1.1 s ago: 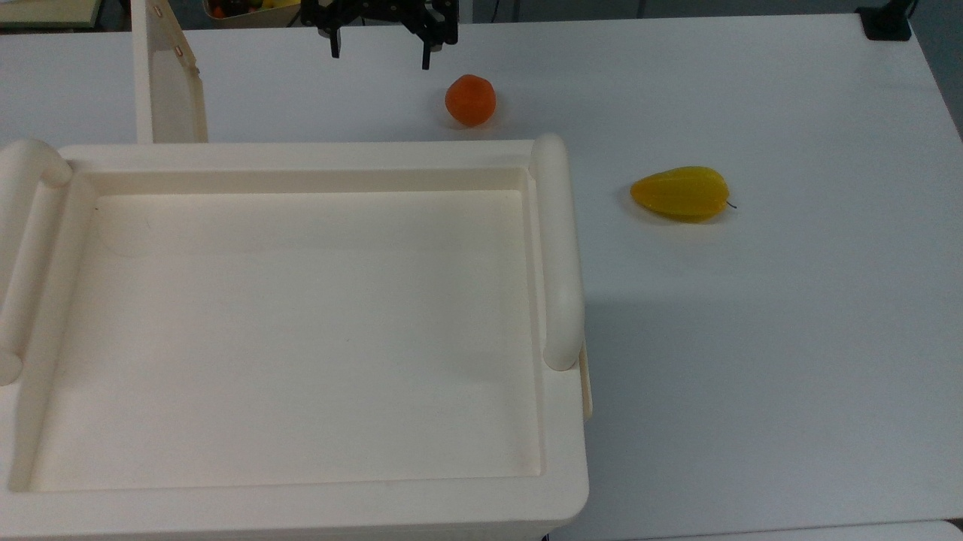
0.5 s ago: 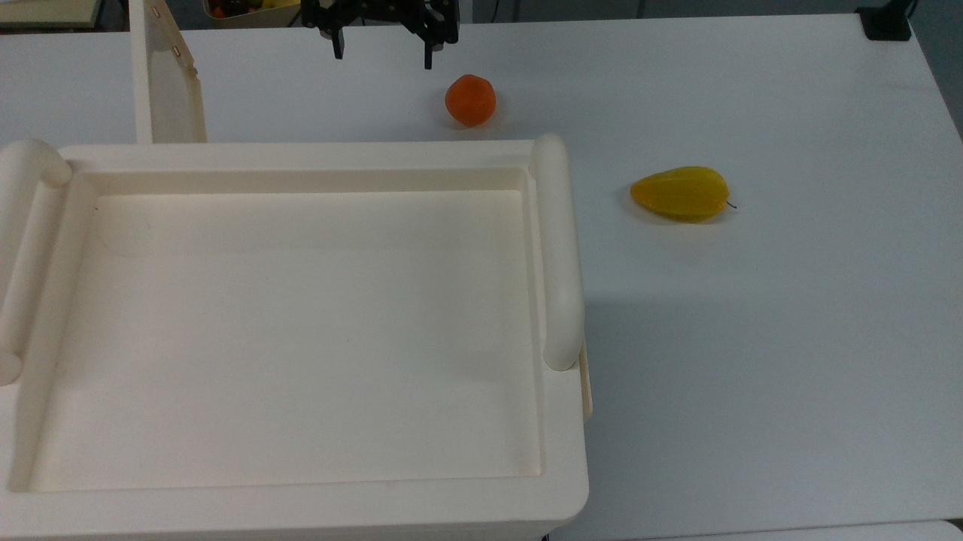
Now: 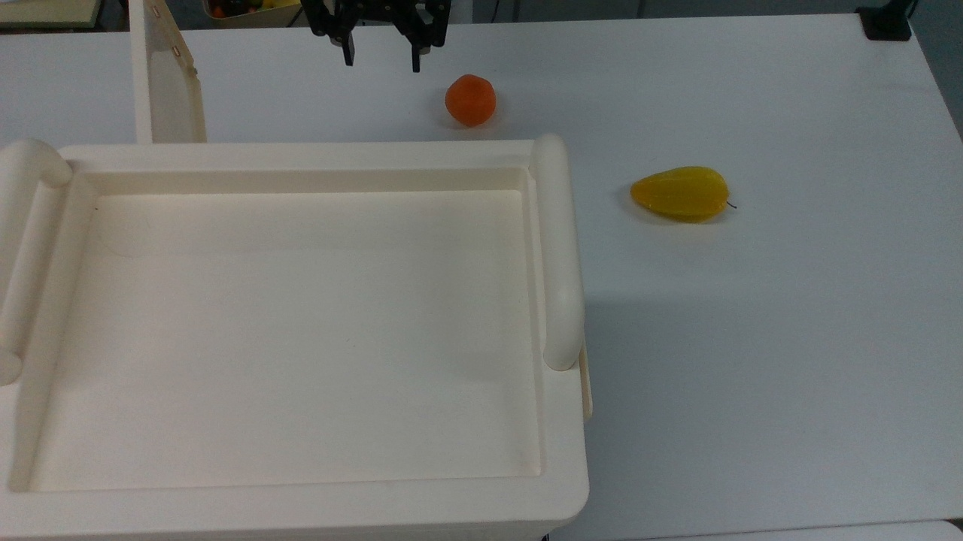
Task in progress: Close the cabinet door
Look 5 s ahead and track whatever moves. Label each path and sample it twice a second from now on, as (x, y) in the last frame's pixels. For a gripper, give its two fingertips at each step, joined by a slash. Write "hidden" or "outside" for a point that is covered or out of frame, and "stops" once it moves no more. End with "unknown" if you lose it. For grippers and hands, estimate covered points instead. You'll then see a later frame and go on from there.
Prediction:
cream cabinet door: (172, 105) (172, 105) (172, 105) (172, 105) (172, 105) (172, 105) (181, 105) (231, 112) (299, 137) hidden hidden
gripper: (353, 58)/(417, 65) (384, 66)/(385, 66) (352, 45)/(353, 45) outside outside outside (125, 9)/(126, 10) (212, 35)/(213, 35) (328, 81)/(329, 81) (368, 182)/(369, 182) (367, 187)/(368, 187)

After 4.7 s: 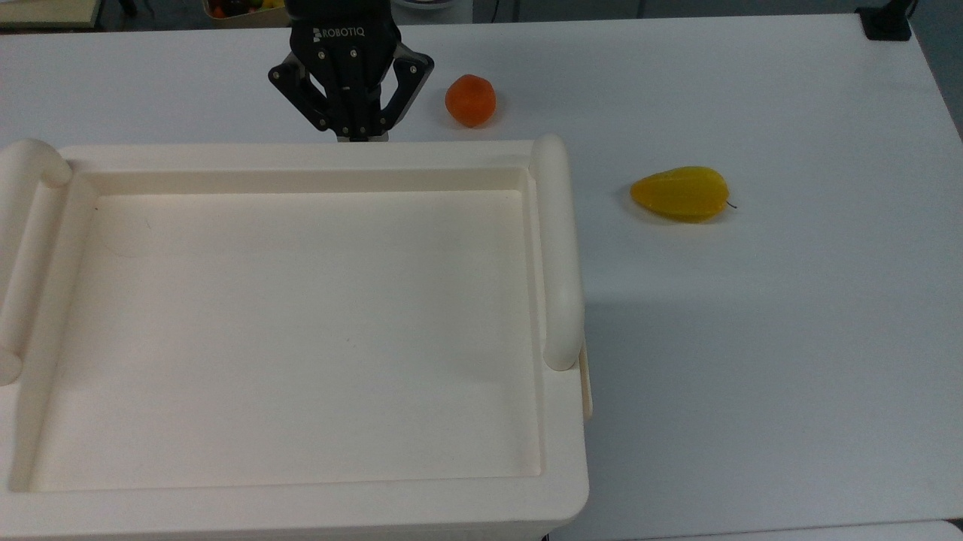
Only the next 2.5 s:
gripper: (367, 184)/(368, 184) (369, 187)/(370, 188) (378, 103)/(379, 103) (393, 42)/(394, 42) (358, 36)/(396, 38) (332, 20)/(413, 25)

